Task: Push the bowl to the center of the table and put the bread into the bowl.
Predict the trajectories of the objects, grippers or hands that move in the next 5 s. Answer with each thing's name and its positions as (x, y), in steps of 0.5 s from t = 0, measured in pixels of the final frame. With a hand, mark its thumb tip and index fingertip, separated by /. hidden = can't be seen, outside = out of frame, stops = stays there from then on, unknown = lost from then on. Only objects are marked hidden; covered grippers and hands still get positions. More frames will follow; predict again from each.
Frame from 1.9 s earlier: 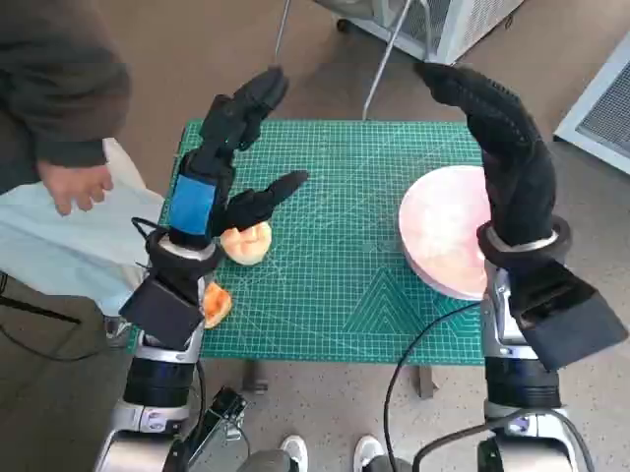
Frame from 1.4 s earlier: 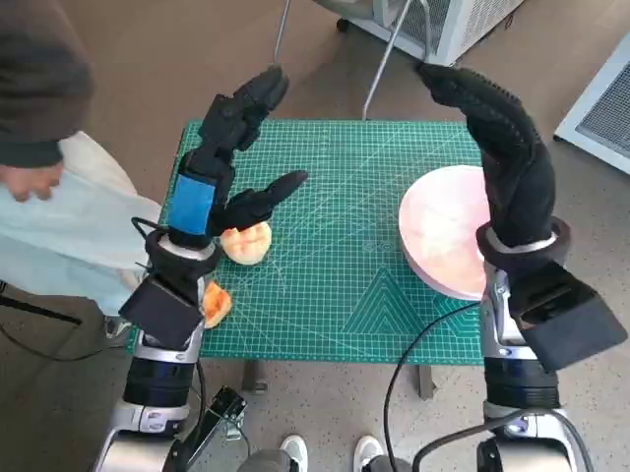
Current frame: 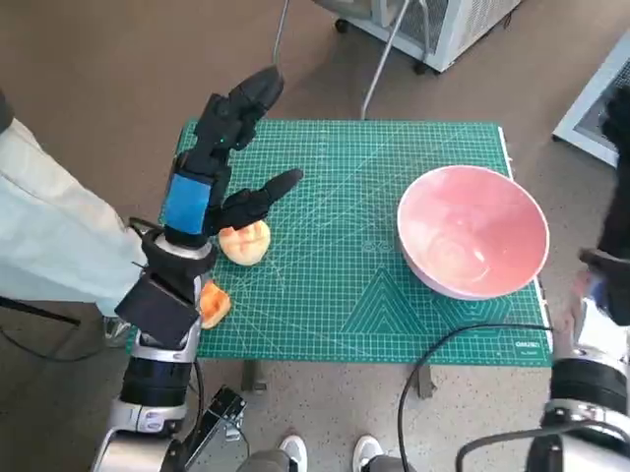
pink bowl: (472, 232) (472, 232) (472, 232) (446, 231) (405, 228) (373, 224) (361, 223) stops
left robot hand: (300, 173)/(276, 68) (300, 173)/(276, 68) (296, 175)/(272, 70) (283, 180)/(254, 77) (263, 189)/(230, 88) (248, 195)/(211, 96) (235, 197)/(194, 101) (210, 207)/(186, 115) (177, 222)/(182, 135) (158, 250)/(195, 170) (155, 278)/(213, 208)
right robot hand: (628, 138)/(612, 96) (628, 181)/(612, 146) (612, 197)/(577, 176) (579, 194)/(537, 180) (538, 177)/(496, 165) (508, 161)/(464, 150) (503, 152)/(457, 142) (499, 136)/(445, 115) (487, 113)/(421, 73) (472, 110)/(400, 63) (462, 117)/(388, 72)
human hand: outside (11, 207)/(17, 179) (10, 205)/(10, 180) (9, 203)/(6, 179) (10, 194)/(4, 173) (8, 181)/(2, 168) (7, 178)/(1, 168) (10, 178)/(3, 169) (12, 178)/(4, 169) (12, 175)/(4, 166) (12, 172)/(4, 163)

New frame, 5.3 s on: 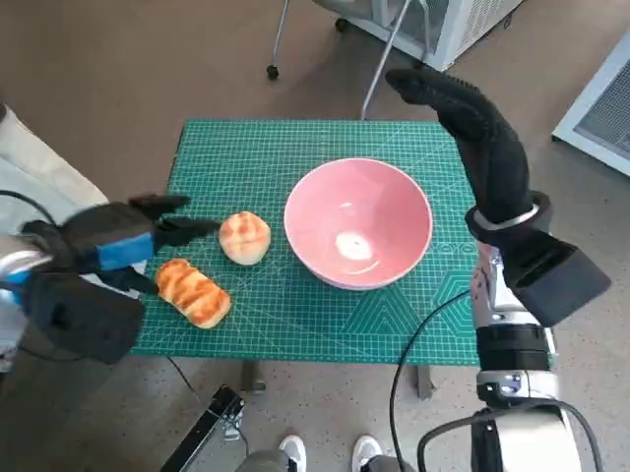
long striped bread: (195, 292) (195, 292) (194, 293) (191, 294) (189, 255) (234, 173) (303, 151) (342, 173) (346, 207) (349, 230) (355, 234)
left robot hand: (157, 289)/(219, 226) (160, 297)/(221, 254) (163, 303)/(222, 274) (167, 304)/(222, 284) (169, 271)/(222, 240) (215, 200)/(269, 150) (288, 179)/(343, 131) (326, 195)/(377, 158) (328, 209)/(377, 178) (320, 205)/(375, 165) (277, 185)/(337, 123)
right robot hand: (461, 118)/(388, 74) (463, 123)/(391, 79) (465, 127)/(395, 83) (468, 130)/(400, 87) (471, 132)/(404, 88) (476, 131)/(412, 86) (480, 129)/(417, 84) (486, 129)/(424, 84) (491, 129)/(431, 83) (495, 128)/(435, 82) (497, 128)/(438, 81)
human hand: outside outside (42, 157)/(60, 169) (43, 157)/(63, 169) (35, 168)/(56, 180) outside (37, 160)/(59, 174) (33, 166)/(55, 180) stops

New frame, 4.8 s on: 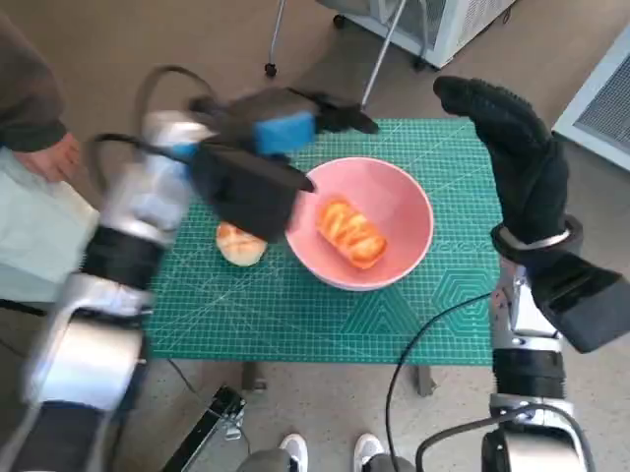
round bread bun: (246, 238) (246, 238) (246, 238) (246, 238) (246, 238) (246, 238) (225, 222) (207, 183) (220, 144) (298, 149) (320, 212)
left robot hand: (313, 188)/(377, 129) (222, 181)/(278, 114) (207, 207)/(261, 147) (210, 231)/(264, 179) (224, 247)/(276, 204) (234, 253)/(278, 221) (219, 241)/(257, 217) (201, 204)/(238, 179) (211, 165)/(251, 135) (289, 166)/(331, 137) (308, 205)/(359, 180)
right robot hand: (495, 128)/(436, 81) (500, 129)/(441, 82) (498, 128)/(438, 81) (496, 127)/(436, 80) (499, 128)/(439, 80) (505, 126)/(443, 78) (508, 126)/(446, 78) (509, 127)/(446, 79) (506, 127)/(443, 80) (499, 126)/(437, 80) (505, 124)/(442, 75)
human hand: (31, 168)/(53, 182) outside outside (41, 165)/(64, 178) (39, 171)/(59, 184) (19, 198)/(34, 208) outside outside outside (19, 218)/(42, 214) (18, 195)/(30, 206)

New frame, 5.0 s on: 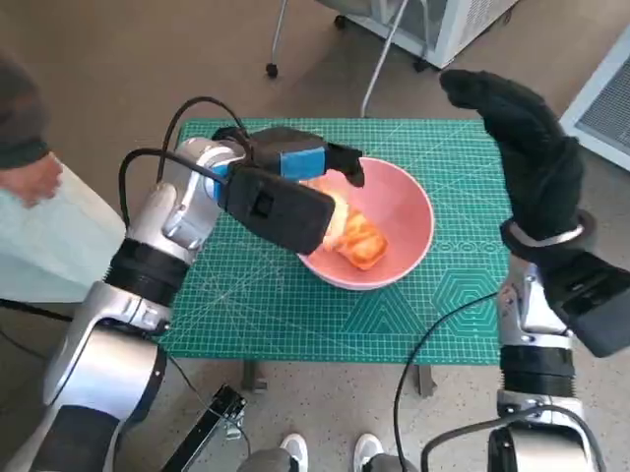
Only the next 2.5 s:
round bread bun: (322, 216) (328, 235) stops
left robot hand: (309, 207)/(361, 183) (316, 209)/(376, 174) (326, 194)/(374, 150) (321, 148)/(336, 64) (308, 156)/(293, 60) (303, 155)/(280, 54)
right robot hand: (505, 124)/(442, 75) (505, 124)/(442, 76) (502, 122)/(439, 74) (503, 109)/(441, 58) (496, 98)/(435, 44) (491, 96)/(428, 42)
human hand: (18, 194)/(30, 206) (55, 154)/(74, 168) (51, 157)/(71, 171) (47, 180)/(67, 192) (46, 191)/(66, 205) (44, 194)/(65, 207)

